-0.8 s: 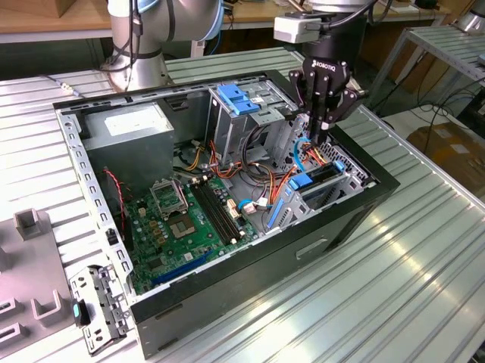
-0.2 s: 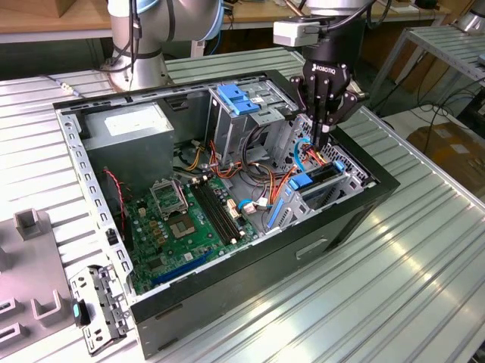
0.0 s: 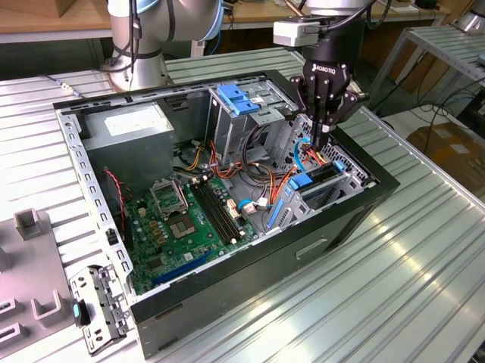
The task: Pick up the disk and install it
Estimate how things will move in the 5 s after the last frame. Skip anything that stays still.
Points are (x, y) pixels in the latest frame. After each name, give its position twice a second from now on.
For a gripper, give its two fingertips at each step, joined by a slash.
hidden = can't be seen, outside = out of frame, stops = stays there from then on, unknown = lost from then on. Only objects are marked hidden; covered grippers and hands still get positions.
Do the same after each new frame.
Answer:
gripper: (319, 142)/(321, 143) (320, 145)/(323, 146) (322, 149)/(325, 151) (321, 154)/(324, 156) (324, 160)/(326, 162) (319, 158)/(322, 160) (319, 160)/(322, 162) (320, 161)/(323, 164) stops

